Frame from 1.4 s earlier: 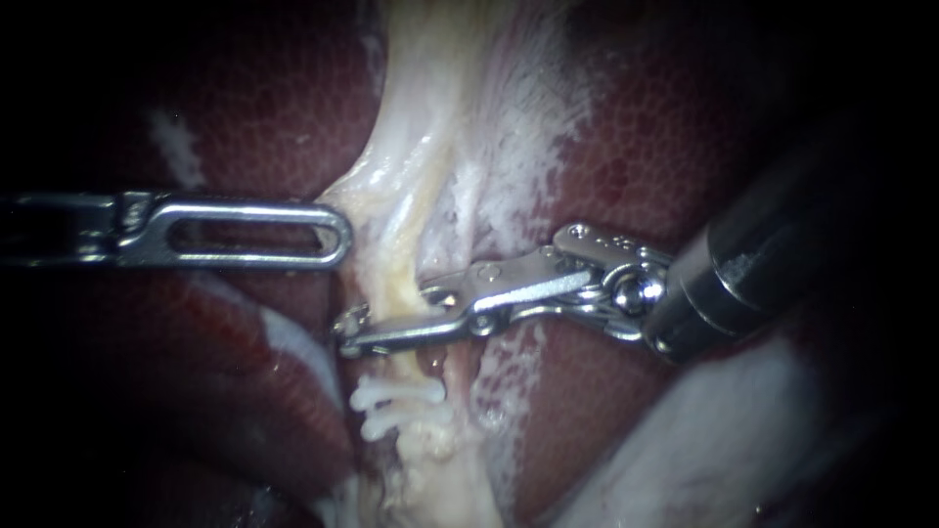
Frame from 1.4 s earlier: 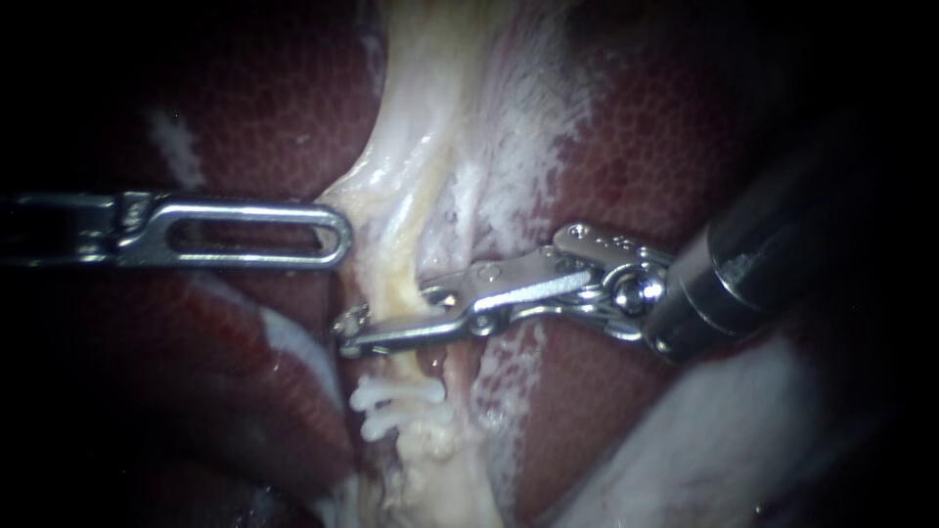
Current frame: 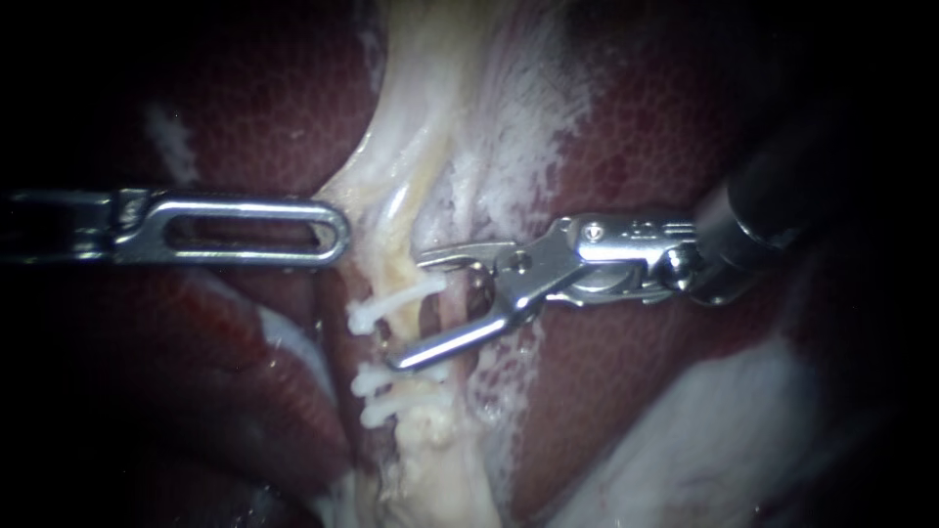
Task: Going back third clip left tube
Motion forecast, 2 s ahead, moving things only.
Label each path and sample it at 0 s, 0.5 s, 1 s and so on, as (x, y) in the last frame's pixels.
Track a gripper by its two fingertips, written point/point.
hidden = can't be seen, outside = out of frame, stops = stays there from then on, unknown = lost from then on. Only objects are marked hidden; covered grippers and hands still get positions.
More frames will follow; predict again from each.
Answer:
white surgical clip: (395, 304) (396, 311) (396, 312) (396, 312) (418, 311)
pale yellow tissue tube: (393, 270) (396, 274) (396, 274) (396, 274) (420, 273)
left gripper: (348, 235)/(340, 224) (345, 235)/(338, 224) (343, 233)/(336, 223) (343, 232)/(336, 221) (371, 229)/(364, 220)
right gripper: (418, 261)/(390, 362) (487, 249)/(498, 349) (578, 226)/(599, 334) (590, 233)/(612, 348) (597, 232)/(619, 346)

